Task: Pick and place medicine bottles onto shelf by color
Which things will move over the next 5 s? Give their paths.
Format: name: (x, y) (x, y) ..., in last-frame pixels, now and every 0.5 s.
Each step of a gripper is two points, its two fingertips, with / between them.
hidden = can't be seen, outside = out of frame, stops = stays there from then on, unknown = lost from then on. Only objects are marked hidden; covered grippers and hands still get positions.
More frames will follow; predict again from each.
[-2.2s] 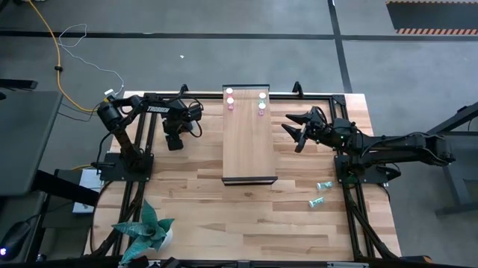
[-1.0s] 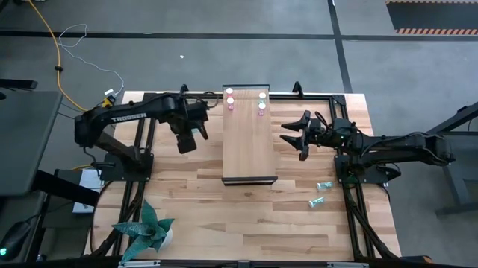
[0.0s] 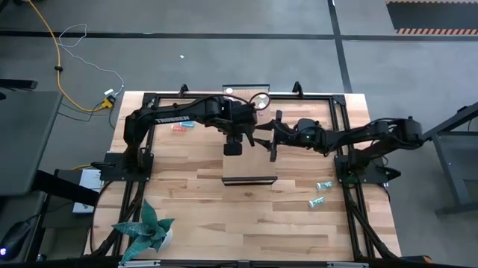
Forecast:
teal medicine bottle with white cap: hidden hidden hidden hidden hidden (253, 135) (256, 127) (253, 117) (246, 113) (240, 112) (238, 109)
robot's left gripper: (240, 131)/(240, 137) (244, 132)/(244, 138) (244, 132)/(244, 138) (244, 131)/(244, 137) (240, 128)/(240, 139) (244, 121)/(246, 133) (231, 123)/(233, 134) (236, 120)/(236, 131) (241, 113)/(239, 125) (238, 107)/(236, 118) (240, 102)/(239, 114)
robot's right gripper: (251, 138)/(253, 128) (249, 137)/(250, 127) (249, 137)/(250, 127) (249, 134)/(250, 129) (250, 132)/(251, 127) (253, 136)/(254, 131) (255, 132)/(255, 126) (262, 120)/(263, 114) (247, 116)/(247, 110) stops

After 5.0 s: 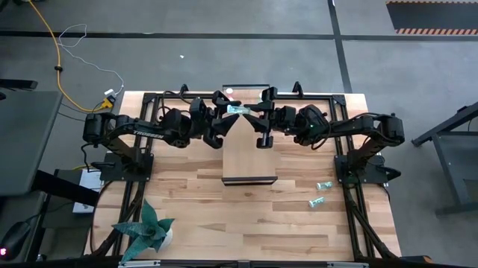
teal medicine bottle with white cap: (238, 109) (238, 109) (238, 109) (242, 105) (234, 110) (228, 115) stops
robot's left gripper: (240, 102)/(239, 114) (237, 100)/(236, 110) (237, 102)/(236, 107) (240, 100)/(240, 104) (239, 108)/(241, 112) (229, 108)/(232, 112) (233, 113)/(235, 118) (234, 113)/(236, 117) (233, 112)/(235, 117) (233, 111)/(235, 117) (233, 107)/(237, 116)
robot's right gripper: (244, 113)/(245, 107) (244, 113)/(245, 107) (244, 113)/(245, 106) (245, 107)/(249, 95) (270, 102)/(274, 91) (271, 106)/(275, 96) stops

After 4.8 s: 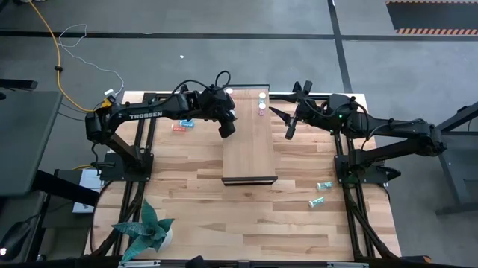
robot's left gripper: (233, 110)/(236, 118) (225, 94)/(230, 103) (211, 112)/(215, 120) (207, 115)/(210, 125) (206, 113)/(209, 123) (205, 113)/(208, 123) (206, 113)/(209, 123) (206, 113)/(209, 123) (206, 113)/(209, 123) (206, 113)/(209, 123) (207, 117)/(209, 128)
robot's right gripper: (270, 107)/(274, 96) (270, 107)/(274, 96) (270, 112)/(274, 102) (299, 150)/(303, 142) (321, 182)/(326, 177) (324, 186)/(327, 178) (324, 188)/(325, 179) (325, 189)/(326, 180) (326, 187)/(326, 183) (316, 184)/(317, 180) (287, 161)/(288, 157)

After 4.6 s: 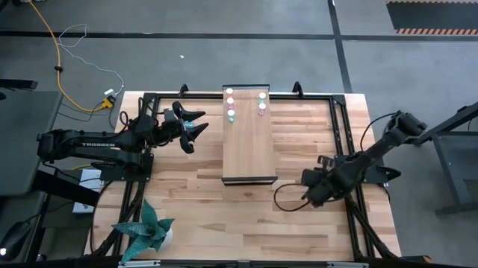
teal medicine bottle with white cap: hidden hidden (273, 138) (269, 131) (265, 123) stops
robot's right gripper: (311, 181)/(312, 177) (280, 158)/(282, 153) (266, 134)/(267, 129) (259, 127)/(261, 123) (261, 126)/(262, 122) (261, 126)/(262, 122) (261, 126)/(262, 122) (262, 125)/(264, 119) (270, 127)/(272, 119) (287, 136)/(288, 129) (284, 134)/(287, 127)

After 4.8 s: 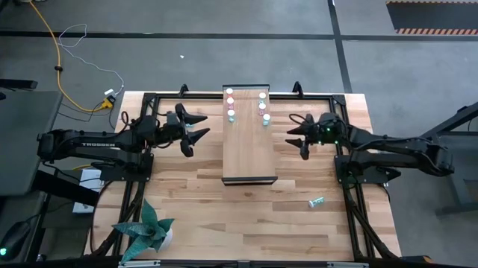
robot's left gripper: (208, 118)/(210, 128) (201, 113)/(207, 120) (173, 130)/(180, 136) (176, 124)/(179, 132) (176, 120)/(178, 129) (174, 122)/(174, 131) (174, 123)/(173, 132) (175, 124)/(175, 132) (177, 125)/(177, 133) stops
robot's right gripper: (285, 140)/(287, 133) (288, 125)/(291, 118) stops

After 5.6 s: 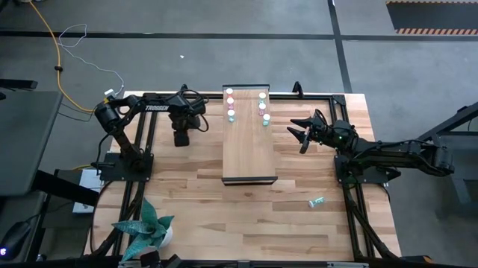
robot's left gripper: (179, 131)/(179, 135) (179, 130)/(180, 133) (183, 121)/(184, 124) (207, 131)/(207, 135) (237, 138)/(236, 142) (247, 135)/(247, 140) (249, 137)/(249, 142) (249, 136)/(248, 141) (249, 136)/(248, 141) (245, 132)/(245, 142) (239, 123)/(241, 134)
robot's right gripper: (287, 127)/(290, 121) (287, 127)/(290, 121) (286, 129)/(289, 122) (287, 139)/(286, 131) (269, 146)/(269, 137) (255, 142)/(256, 134) (252, 142)/(253, 133) (252, 140)/(253, 134) (252, 140)/(253, 135) (253, 140)/(254, 135) (264, 136)/(265, 132)

